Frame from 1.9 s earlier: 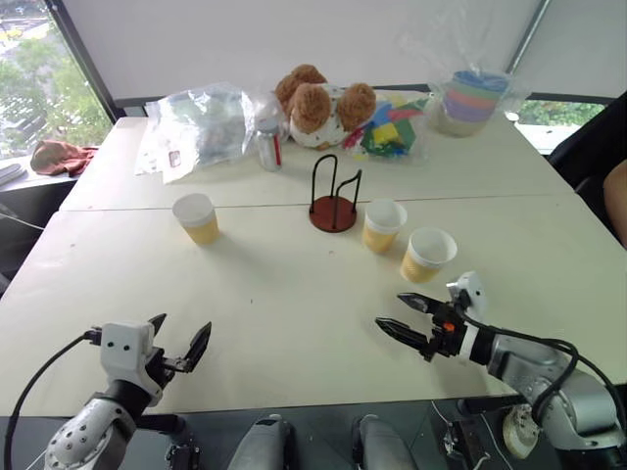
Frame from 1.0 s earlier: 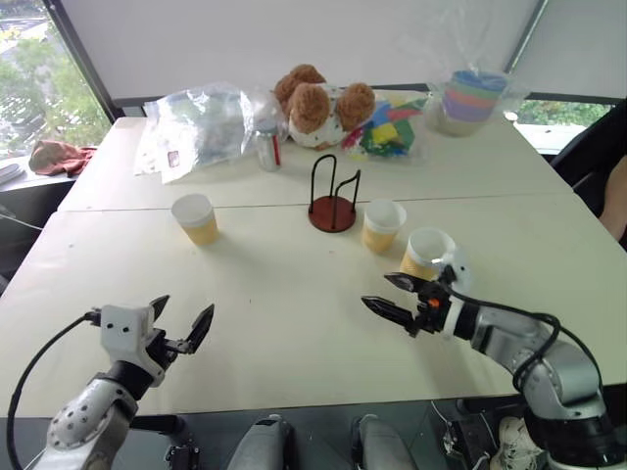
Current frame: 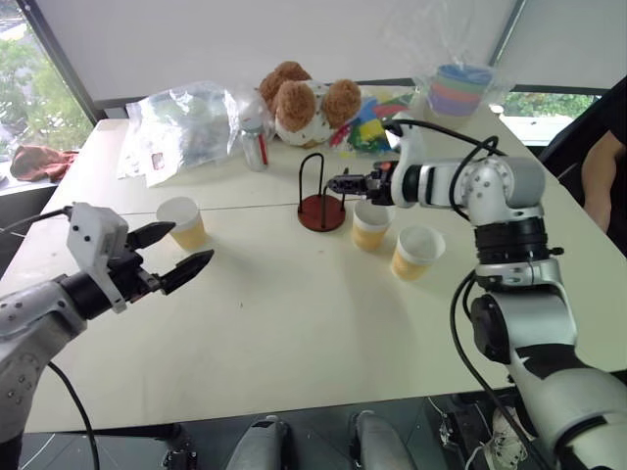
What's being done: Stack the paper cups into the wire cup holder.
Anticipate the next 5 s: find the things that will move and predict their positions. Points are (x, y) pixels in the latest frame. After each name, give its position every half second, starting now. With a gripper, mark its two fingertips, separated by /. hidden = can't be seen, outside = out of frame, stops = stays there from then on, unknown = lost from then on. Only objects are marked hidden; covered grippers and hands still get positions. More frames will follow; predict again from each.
wire cup holder with wooden base: (323, 198) (323, 198) (323, 198) (321, 196) (312, 261) (305, 285) stops
yellow and white paper cup: (373, 224) (373, 224) (373, 224) (373, 224) (373, 224) (373, 224) (373, 224) (373, 224) (373, 224) (371, 222) (351, 168)
left gripper: (176, 223)/(215, 250) (175, 220)/(216, 247) (178, 224)/(218, 249) (175, 219)/(216, 244) (207, 265)/(232, 306) (217, 263)/(236, 308) (219, 260)/(238, 305) (220, 236)/(240, 280) (218, 234)/(241, 277) (217, 232)/(242, 274) (217, 238)/(239, 282)
right gripper: (330, 180)/(326, 184) (313, 178)/(309, 182) (322, 186)/(297, 201) (311, 189)/(306, 193) (316, 262)/(315, 268) (312, 277)/(312, 295) (357, 253)/(364, 303) (382, 172)/(380, 215) (375, 198)/(370, 226) (366, 226)/(363, 234) (357, 167)/(351, 186)

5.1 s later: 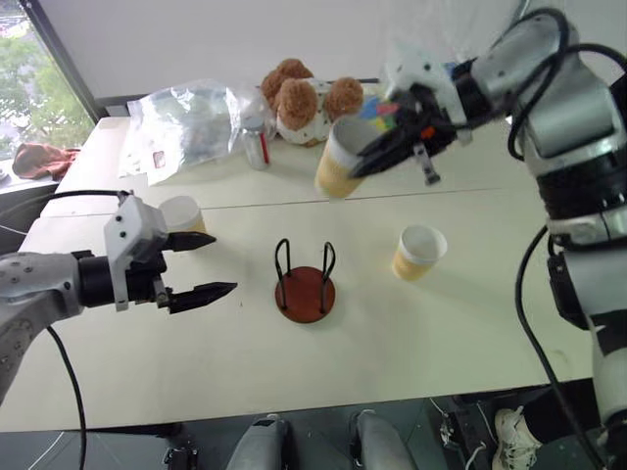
yellow and white paper cup: (347, 157) (324, 203) (307, 249) (305, 259) (304, 268) (303, 274) stops
yellow and white paper cup: (418, 253) (418, 253) (418, 253) (418, 252) (417, 251) (402, 234) (364, 161) (319, 208) (305, 228) (305, 241) (304, 267)
left gripper: (217, 239)/(238, 284) (221, 242)/(243, 286) (224, 244)/(247, 286) (233, 242)/(253, 287) (242, 241)/(259, 288) (240, 241)/(257, 288) (216, 244)/(236, 286) (216, 247)/(238, 289) (218, 247)/(241, 288) (219, 246)/(242, 286) (210, 232)/(234, 273)
right gripper: (356, 155)/(349, 176) (332, 202)/(327, 222) (310, 242)/(311, 264) (348, 245)/(349, 264) (386, 247)/(387, 264) (403, 239)/(403, 247) (371, 159)/(372, 170) (333, 203)/(332, 217) (315, 224)/(315, 237) (315, 238)/(315, 251) (298, 197)/(316, 233)

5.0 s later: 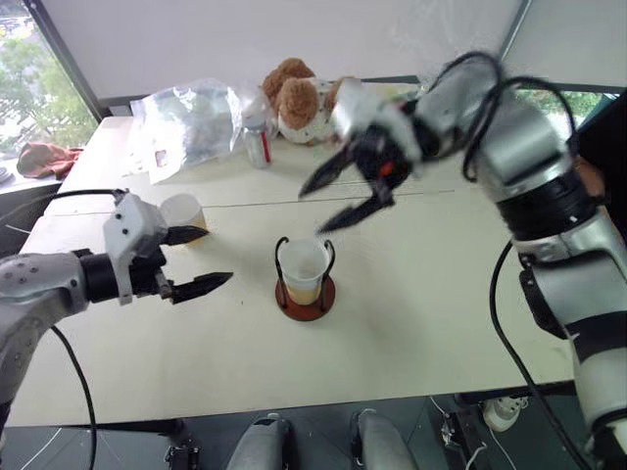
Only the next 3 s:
yellow and white paper cup: (183, 221) (183, 221) (183, 221) (205, 213) (261, 193) (298, 206) (306, 233)
left gripper: (210, 232)/(234, 273) (136, 184)/(164, 225) (167, 197)/(181, 235) (210, 205)/(219, 238) (254, 185)/(268, 217) (285, 197)/(298, 229) (295, 220)/(299, 254)
right gripper: (298, 197)/(316, 233) (341, 158)/(340, 187) (356, 201)/(349, 226) (375, 202)/(365, 226) (401, 216)/(392, 243) (415, 230)/(403, 258) (407, 236)/(395, 265)

